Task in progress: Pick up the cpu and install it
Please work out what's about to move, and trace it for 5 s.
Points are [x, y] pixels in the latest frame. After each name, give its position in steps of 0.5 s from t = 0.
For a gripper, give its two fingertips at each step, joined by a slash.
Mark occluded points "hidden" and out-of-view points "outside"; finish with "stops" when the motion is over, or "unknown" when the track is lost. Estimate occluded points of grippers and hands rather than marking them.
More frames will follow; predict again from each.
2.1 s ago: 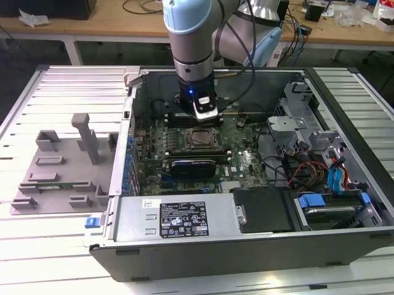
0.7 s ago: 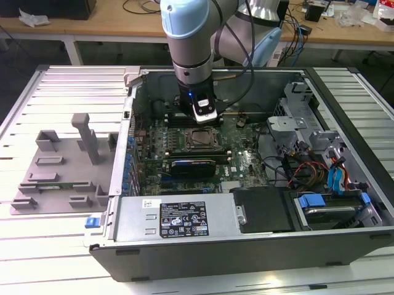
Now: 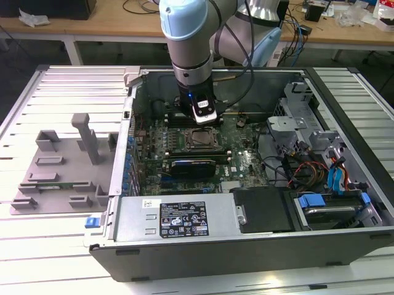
gripper: [203, 127]/[202, 126] [203, 124]/[203, 124] [202, 124]/[202, 124] [202, 123]/[202, 123] [201, 125]/[201, 125] [201, 126]/[201, 126] [201, 127]/[201, 127] [201, 128]/[201, 128] [202, 124]/[202, 124] [202, 130]/[202, 130] [202, 135]/[202, 135]

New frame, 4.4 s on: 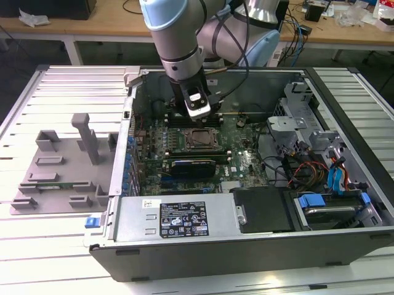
gripper: [202, 129]/[202, 129] [202, 135]/[202, 135] [198, 136]/[198, 136] [198, 132]/[197, 132] [200, 131]/[200, 131] [203, 132]/[203, 132] stops

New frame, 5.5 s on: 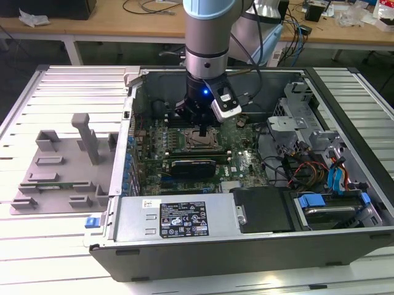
gripper: [203, 135]/[203, 135] [203, 135]/[203, 135] [203, 134]/[203, 134] [203, 134]/[203, 134] [203, 134]/[203, 134] [203, 133]/[203, 133] [204, 136]/[204, 136] [204, 138]/[204, 138] [204, 141]/[204, 141] [205, 143]/[204, 143] [202, 144]/[201, 144]

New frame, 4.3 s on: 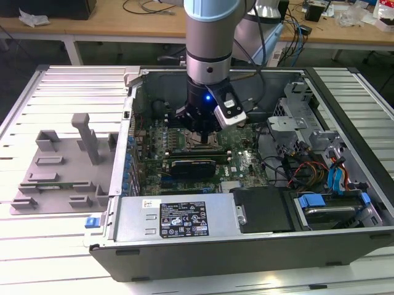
gripper: [205, 142]/[204, 142] [202, 144]/[201, 144] [201, 145]/[201, 145] [198, 146]/[198, 146] [197, 147]/[197, 147] [196, 148]/[195, 148] [194, 149]/[194, 149] [191, 149]/[191, 149] [189, 150]/[189, 150] stops

